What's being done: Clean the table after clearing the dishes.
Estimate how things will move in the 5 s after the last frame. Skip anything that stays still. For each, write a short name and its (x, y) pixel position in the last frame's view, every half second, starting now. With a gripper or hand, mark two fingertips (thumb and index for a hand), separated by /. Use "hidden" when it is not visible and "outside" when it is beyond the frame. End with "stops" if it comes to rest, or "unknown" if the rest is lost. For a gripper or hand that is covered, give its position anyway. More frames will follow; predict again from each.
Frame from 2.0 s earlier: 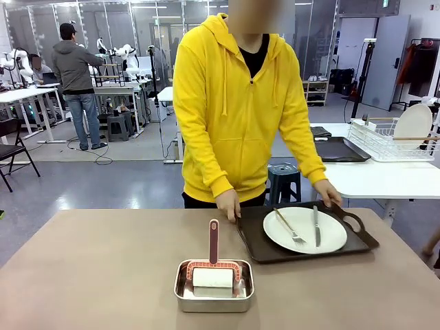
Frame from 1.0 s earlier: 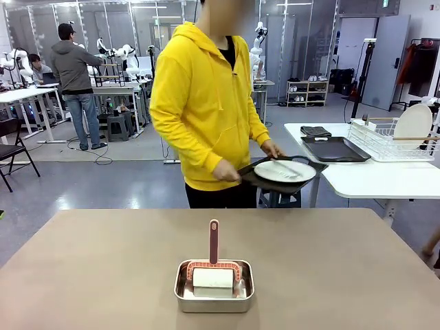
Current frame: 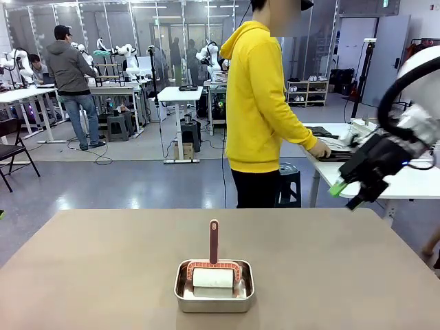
robot's right gripper: (348, 209)/(331, 194) (309, 227)/(292, 226) (312, 229)/(295, 228) (299, 226)/(284, 229) (263, 216)/(255, 225) (239, 220)/(235, 231) (227, 223)/(225, 234) (220, 229)/(218, 239) (218, 233)/(217, 241) (217, 238)/(216, 242) (214, 240)/(214, 241)

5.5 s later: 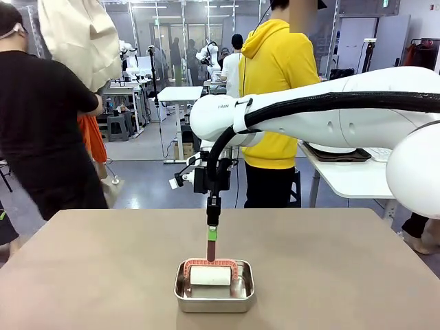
pink lint roller: (211, 260) (219, 234) (233, 210) (266, 203) (270, 208) (269, 211) (266, 218) (266, 225) (266, 230) (265, 237) (267, 239)
robot's right gripper: (213, 238)/(212, 239) (212, 205)/(210, 207) (234, 186)/(231, 189) (277, 182)/(270, 182) (281, 193)/(275, 191) (281, 191)/(274, 189) (278, 202)/(272, 199) (281, 207)/(275, 204) (280, 216)/(274, 212) (280, 222)/(275, 219) (282, 226)/(278, 222)

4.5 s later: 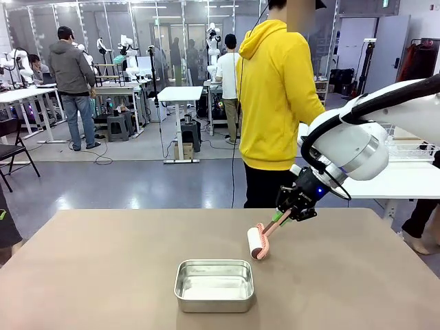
pink lint roller: (265, 237) (267, 239) (279, 239) (295, 239) (320, 240) (349, 240) (375, 240) (387, 240) (391, 237) (396, 230) (400, 226)
white round plate: hidden hidden (329, 130) (327, 125) (333, 126) (331, 123) (328, 121) (332, 120) (348, 117) (382, 116) (401, 120)
dark grey cloth: hidden (313, 118) (319, 113) (328, 114) (324, 117) (321, 116) (323, 112) (323, 119) (319, 127) (308, 126) (297, 126)
hand on the left: outside outside (335, 133)/(333, 140) (330, 126)/(329, 132) (331, 122)/(329, 129) (330, 117)/(328, 125) (326, 117)/(325, 124) (333, 116)/(332, 123) (353, 108)/(353, 115) (386, 98)/(389, 103) (407, 97)/(412, 102)
robot's right gripper: (280, 222)/(275, 219) (282, 226)/(278, 222) (294, 227)/(289, 224) (314, 228)/(310, 224) (335, 226)/(335, 226) (368, 227)/(363, 223) (391, 224)/(385, 222) (403, 222)/(396, 221) (405, 222)/(398, 221) (411, 205)/(403, 205) (412, 206)/(404, 206)

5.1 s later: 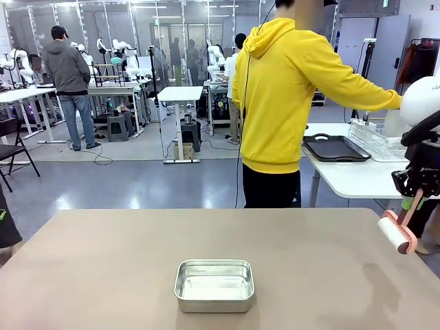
pink lint roller: (400, 226) (400, 226) (400, 226) (400, 226) (388, 214) (331, 190) (270, 197) (234, 222) (229, 230) (225, 244) (216, 256)
dark grey cloth: (295, 126) (298, 126) (308, 129) (315, 130) (313, 131) (313, 131) (313, 131) (313, 131) (313, 131) hidden hidden
hand on the left: (408, 100)/(413, 105) (410, 107)/(415, 111) (355, 146)/(351, 154) (301, 171)/(298, 176) (300, 169)/(296, 174) (298, 164)/(294, 169) (294, 165)/(289, 171) outside (215, 179)/(211, 185) (177, 181)/(174, 187) (170, 182)/(168, 188)
hand on the right: outside outside outside (307, 132)/(314, 130) (299, 131)/(305, 133) outside outside outside (275, 168)/(278, 174) outside (245, 192)/(250, 196)
robot's right gripper: (412, 206)/(404, 206) (412, 206)/(404, 206) (412, 206)/(404, 206) (412, 206)/(404, 206) (397, 194)/(390, 194) (336, 171)/(332, 174) (268, 180)/(266, 185) (234, 208)/(233, 214) (236, 206)/(235, 212) (230, 218)/(230, 224) (219, 233)/(218, 239)

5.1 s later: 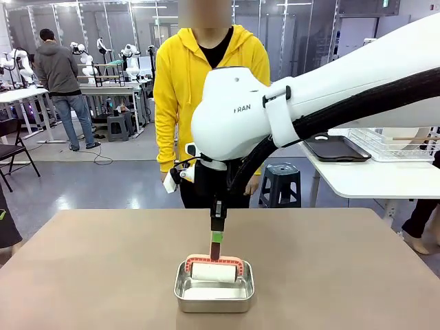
hand on the left: (170, 182)/(168, 188) outside (178, 197)/(176, 204) (166, 199)/(164, 205) (162, 204)/(159, 210) (165, 205)/(162, 210) (168, 205)/(165, 210) (171, 204)/(168, 210) stops
hand on the right: (245, 192)/(250, 196) (270, 197)/(274, 203) (257, 202)/(263, 206) (245, 204)/(251, 208) outside outside (245, 204)/(251, 208) stops
robot's right gripper: (217, 236)/(216, 241) (214, 239)/(213, 244) (214, 244)/(213, 249) (213, 243)/(213, 248) (216, 244)/(216, 249) (216, 242)/(216, 251) (216, 236)/(216, 254) (216, 231)/(216, 254) (221, 214)/(220, 238) stops

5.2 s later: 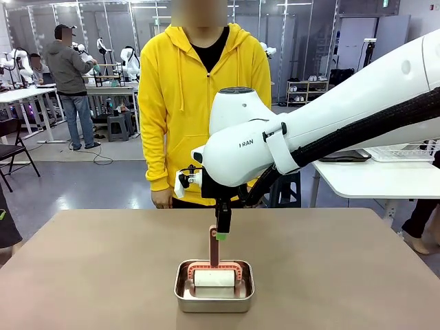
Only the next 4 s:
robot's right gripper: (220, 214)/(220, 237) (220, 214)/(220, 237) (214, 195)/(207, 208) (280, 186)/(277, 169) (354, 187)/(359, 157) outside outside outside outside

